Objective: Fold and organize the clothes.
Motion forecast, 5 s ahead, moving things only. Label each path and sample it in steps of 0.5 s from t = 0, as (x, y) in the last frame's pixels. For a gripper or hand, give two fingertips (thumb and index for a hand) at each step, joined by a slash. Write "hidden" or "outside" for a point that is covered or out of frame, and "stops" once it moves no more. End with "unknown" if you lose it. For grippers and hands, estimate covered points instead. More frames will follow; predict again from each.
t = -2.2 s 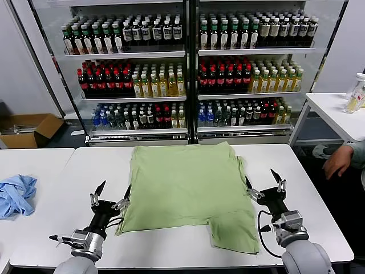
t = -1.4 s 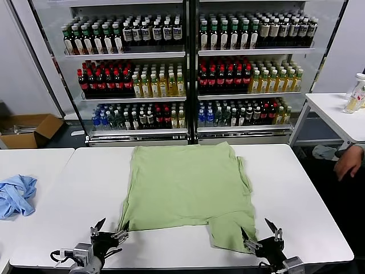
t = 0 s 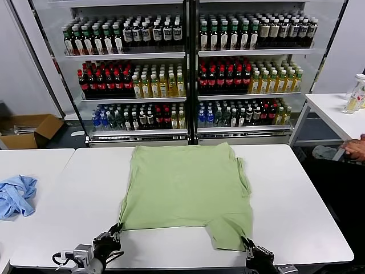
light green shirt: (188, 191) (183, 198) (179, 205) (178, 196) (177, 189) (177, 187) (177, 187) (177, 187) (177, 187) (177, 198) (175, 208)
robot's left gripper: (120, 228)/(123, 228) (114, 233)/(115, 233) (100, 240)/(101, 240) (107, 213)/(108, 213) (114, 196)/(115, 196) (110, 192)/(116, 192) (99, 201)/(118, 201) (103, 207)/(122, 207) (112, 208)/(119, 209) (111, 222)/(112, 222) (101, 237)/(102, 237)
robot's right gripper: (243, 243)/(241, 243) (244, 246)/(242, 246) (242, 238)/(240, 239) (238, 205)/(236, 206) (232, 194)/(231, 194) (236, 194)/(227, 196) (247, 202)/(226, 207) (244, 213)/(227, 216) (236, 217)/(233, 218) (240, 227)/(238, 227) (240, 241)/(237, 242)

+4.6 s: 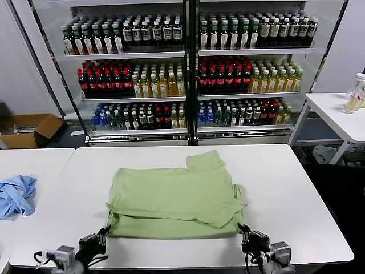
light green shirt: (177, 201) (174, 210) (173, 214) stops
robot's left gripper: (109, 227)/(110, 227) (99, 238)/(101, 238) (98, 217)/(114, 220) (106, 183)/(128, 187) (108, 172)/(127, 176) (102, 174)/(120, 178) (102, 176)/(119, 179) (107, 177)/(120, 180) (117, 179)/(120, 180) (115, 175)/(116, 175) (113, 183)/(114, 183)
robot's right gripper: (240, 230)/(238, 231) (242, 241)/(237, 243) (249, 211)/(229, 218) (240, 168)/(219, 172) (229, 152)/(211, 154) (223, 156)/(205, 157) (219, 159)/(202, 160) (215, 162)/(205, 163) (211, 164)/(210, 164) (213, 160)/(212, 160) (217, 171)/(216, 171)

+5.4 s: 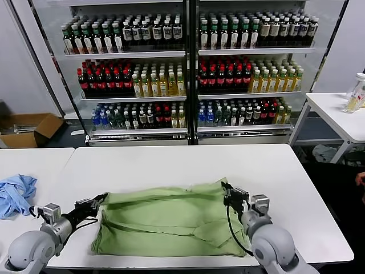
light green shirt: (172, 222) (170, 226) (169, 228) (168, 229) (168, 229) (168, 229) (167, 229) (137, 226) (103, 223) (129, 223) (130, 224)
human hand: (363, 184)/(357, 184) (362, 184)/(356, 185) (363, 197)/(357, 193) (364, 204)/(359, 197) (362, 195)/(353, 188) (361, 193)/(351, 186) (362, 193)/(352, 187) (363, 193)/(358, 191) (364, 201)/(360, 196) outside outside
robot's left gripper: (107, 194)/(108, 194) (105, 201)/(106, 202) (101, 208)/(104, 209) (89, 199)/(106, 201) (88, 215)/(112, 212) (96, 223)/(111, 220) (104, 221)/(106, 221) (66, 209)/(67, 209) (44, 194)/(46, 193) (128, 200)/(129, 200) (155, 203)/(160, 203)
robot's right gripper: (225, 186)/(223, 186) (231, 202)/(229, 202) (235, 217)/(231, 217) (249, 215)/(230, 218) (250, 217)/(225, 222) (250, 218)/(224, 223) (249, 219)/(224, 225) (249, 215)/(224, 221) (251, 213)/(226, 219) stops

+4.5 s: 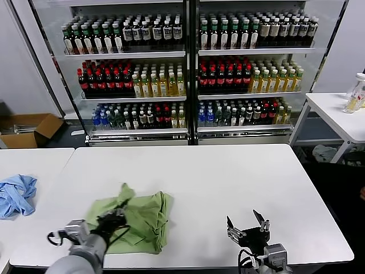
light green shirt: (129, 223) (130, 224) (131, 225) (132, 225) (132, 225) (133, 225) (104, 219) (99, 213) (106, 208) (138, 208) (145, 208)
human hand: outside outside outside outside outside (364, 196)/(362, 192) (363, 201)/(359, 197) (364, 203)/(359, 198) (363, 202)/(358, 197) (358, 193)/(351, 188) (359, 192)/(353, 186)
robot's left gripper: (128, 200)/(129, 200) (155, 203)/(160, 203) (115, 198)/(134, 197) (82, 214)/(106, 212) (86, 221)/(106, 217) (102, 219)/(108, 218) (87, 205)/(88, 205) (36, 180)/(38, 180) (134, 193)/(135, 193) (163, 182)/(168, 181) (126, 172)/(145, 170)
robot's right gripper: (253, 213)/(227, 218) (252, 212)/(227, 218) (254, 211)/(228, 217) (255, 211)/(230, 217) (256, 211)/(230, 216) (255, 211)/(229, 216) (257, 207)/(231, 212) (256, 205)/(231, 211) (263, 201)/(237, 207) (263, 199)/(237, 205) (237, 192)/(213, 197)

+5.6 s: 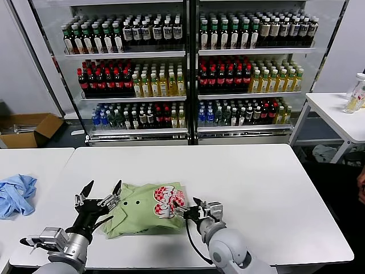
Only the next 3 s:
light green shirt: (145, 209) (144, 209) (160, 206) (182, 203) (186, 202) stops
human hand: (362, 194)/(358, 187) (364, 198)/(361, 193) (364, 196)/(362, 192) (363, 196)/(358, 191) (361, 192)/(355, 190) (360, 188)/(352, 189) (358, 184)/(349, 188)
robot's left gripper: (95, 181)/(121, 180) (90, 182)/(116, 182) (90, 177)/(117, 179) (96, 174)/(123, 179) (102, 173)/(128, 180) (97, 165)/(123, 172) (95, 162)/(121, 168)
robot's right gripper: (193, 200)/(173, 204) (179, 204)/(170, 205) (183, 200)/(182, 200) (220, 189)/(216, 190) (252, 165)/(235, 171) (273, 154)/(249, 161) (277, 152)/(253, 158)

